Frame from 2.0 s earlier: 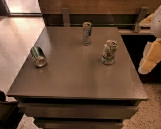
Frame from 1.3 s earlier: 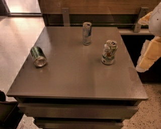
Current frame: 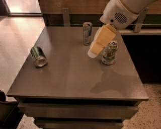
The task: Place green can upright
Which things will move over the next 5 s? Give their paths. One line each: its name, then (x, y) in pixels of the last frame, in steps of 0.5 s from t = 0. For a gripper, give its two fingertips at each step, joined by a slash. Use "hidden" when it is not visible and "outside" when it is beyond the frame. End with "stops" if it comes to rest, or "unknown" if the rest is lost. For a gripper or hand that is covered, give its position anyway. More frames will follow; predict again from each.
robot gripper: (91, 56)/(100, 20) (79, 52)/(96, 21) (71, 49)/(94, 22) (69, 48)/(93, 23) (61, 48)/(88, 25) (46, 51)/(80, 31) (34, 52)/(72, 33) (26, 51)/(65, 32) (23, 52)/(62, 34) (25, 52)/(65, 38) (23, 52)/(63, 38)

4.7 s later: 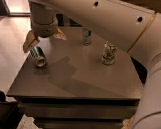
robot gripper: (25, 52)/(66, 39) (21, 51)/(62, 38) (17, 51)/(58, 37) (14, 51)/(55, 37) (14, 53)/(54, 40) (14, 54)/(53, 43) (16, 55)/(54, 44) (18, 56)/(54, 44) (19, 57)/(54, 45) (19, 59)/(53, 47) (20, 60)/(53, 50)

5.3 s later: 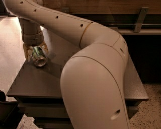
green can: (38, 56) (38, 56) (37, 56) (38, 56) (40, 55) (43, 51) (46, 45) (47, 40) (44, 34) (42, 32) (40, 34)
robot gripper: (28, 61)/(48, 53) (31, 60)/(45, 54) (30, 60)/(45, 54) (31, 60)/(45, 55) (32, 58)/(47, 52) (35, 54)/(50, 47) (37, 48)/(53, 41) (38, 43)/(53, 34) (35, 38)/(49, 29) (33, 36)/(45, 27) (31, 37)/(44, 29)

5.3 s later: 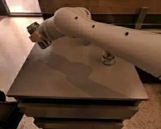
green can: (39, 35) (39, 38) (39, 40) (41, 42) (42, 44) (43, 45) (43, 46) (42, 47) stops
robot gripper: (30, 39)/(43, 30) (30, 41)/(42, 32) (31, 42)/(42, 34) (32, 44)/(43, 35) (34, 46)/(45, 37) (35, 48)/(46, 39) (35, 49)/(46, 40) (35, 49)/(45, 41) stops

